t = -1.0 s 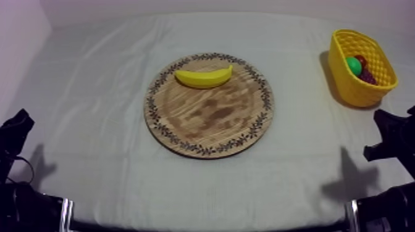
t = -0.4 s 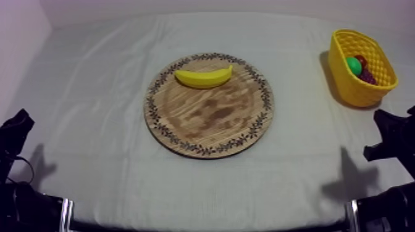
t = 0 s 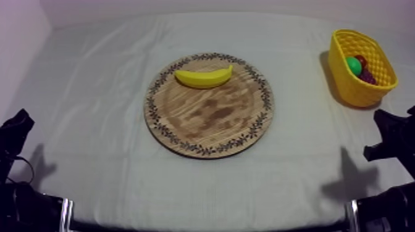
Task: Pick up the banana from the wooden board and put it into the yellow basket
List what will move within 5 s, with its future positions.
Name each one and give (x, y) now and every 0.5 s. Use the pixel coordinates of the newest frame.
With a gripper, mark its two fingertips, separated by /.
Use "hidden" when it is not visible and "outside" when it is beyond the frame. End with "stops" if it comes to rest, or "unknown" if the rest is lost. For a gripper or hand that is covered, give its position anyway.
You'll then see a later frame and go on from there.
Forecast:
robot's right gripper: (382, 121)/(382, 120) (382, 121)/(382, 120) (381, 99)/(381, 99) (360, 40)/(361, 40) outside (260, 19)/(260, 18) (242, 50)/(250, 26) (222, 75)/(231, 39) (212, 82)/(223, 52) (207, 89)/(218, 59) (209, 94)/(217, 70)

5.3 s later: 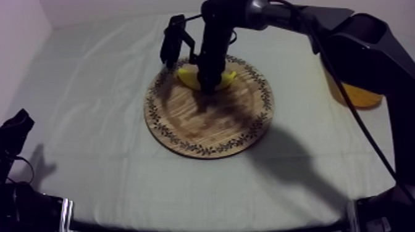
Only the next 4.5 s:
yellow banana: (207, 80) (259, 47) (311, 13) (359, 11) hidden hidden hidden hidden hidden hidden
robot's right gripper: (212, 88)/(216, 76) (230, 71)/(234, 60) outside outside (368, 27)/(385, 28) (367, 25)/(395, 27) (378, 21)/(392, 22) (386, 43)/(391, 43) (379, 94)/(380, 94) (376, 123)/(376, 123)

